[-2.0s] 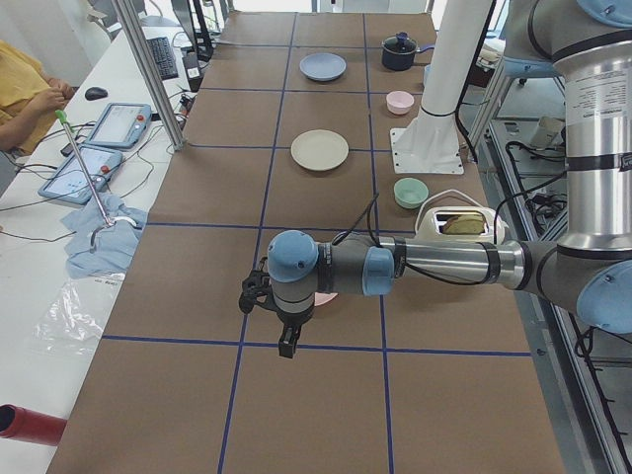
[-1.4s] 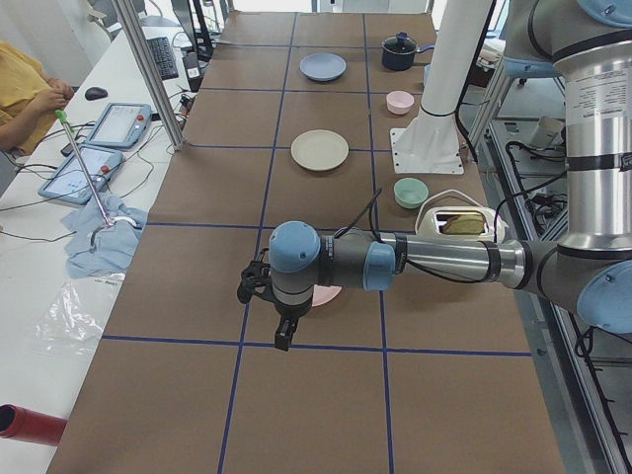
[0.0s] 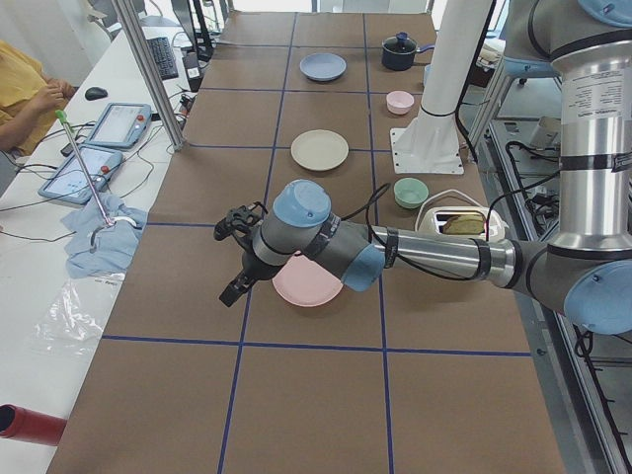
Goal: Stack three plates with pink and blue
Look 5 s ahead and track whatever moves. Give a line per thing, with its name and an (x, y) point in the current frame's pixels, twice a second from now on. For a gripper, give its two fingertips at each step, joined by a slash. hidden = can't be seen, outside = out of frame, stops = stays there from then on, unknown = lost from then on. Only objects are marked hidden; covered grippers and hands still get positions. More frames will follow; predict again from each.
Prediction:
pink plate: (307, 274) (307, 274) (307, 274) (307, 274) (307, 274) (308, 273) (311, 262) (310, 205) (315, 178) (319, 151) (320, 147)
robot's left gripper: (229, 296)/(255, 271) (275, 284)/(297, 259) (289, 298)/(303, 271) (298, 307)/(306, 282) (300, 314)/(306, 293) (302, 308)/(303, 302) (305, 287)/(306, 286) (303, 231)/(303, 230) (304, 170)/(304, 169) (319, 158)/(319, 157) (321, 162)/(321, 161)
robot's right gripper: (313, 1)/outside (309, 9)/(305, 1) (310, 10)/(307, 3) stops

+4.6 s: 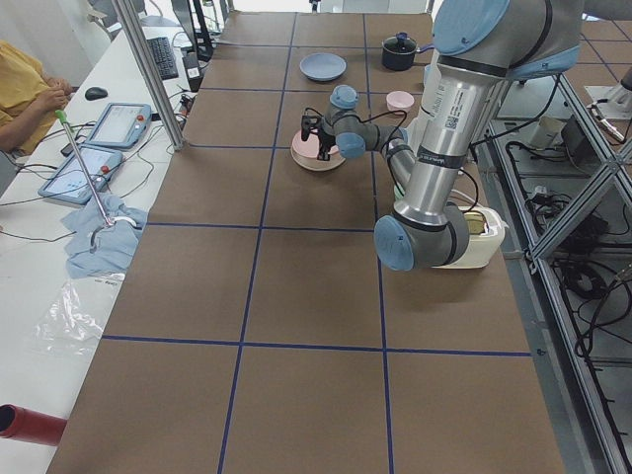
blue plate: (323, 66) (323, 66) (323, 66) (323, 66) (322, 66) (318, 67) (313, 67) (308, 68) (308, 91) (307, 113) (312, 126)
robot's left gripper: (320, 159)/(320, 158) (322, 162)/(322, 161) (311, 163)/(316, 145) (285, 200)/(301, 183) (280, 229)/(299, 212) (280, 234)/(299, 216) (280, 234)/(299, 217) (280, 236)/(299, 218) (277, 253)/(293, 230) (274, 275)/(288, 246) (275, 277)/(289, 248)
robot's right gripper: (313, 11)/(310, 5) (314, 12)/(311, 5) (317, 16)/(314, 9) (323, 33)/(322, 25) (326, 51)/(326, 44) (326, 58)/(325, 53) (324, 57)/(324, 56) (307, 54)/(307, 54) (296, 68)/(296, 68) (311, 100)/(311, 100) (320, 118)/(320, 118)

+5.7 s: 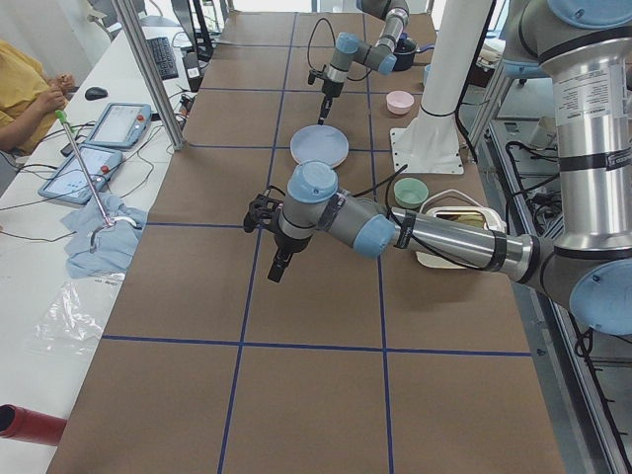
robot's left gripper: (275, 277)/(289, 248) (279, 292)/(291, 262) (283, 325)/(294, 292) (296, 346)/(304, 310) (305, 351)/(311, 314) (310, 355)/(315, 318) stops
robot's right gripper: (321, 126)/(321, 122) (305, 102)/(307, 92) (285, 50)/(282, 40) (291, 17)/(285, 7) (317, 14)/(314, 5) (323, 11)/(321, 3) stops

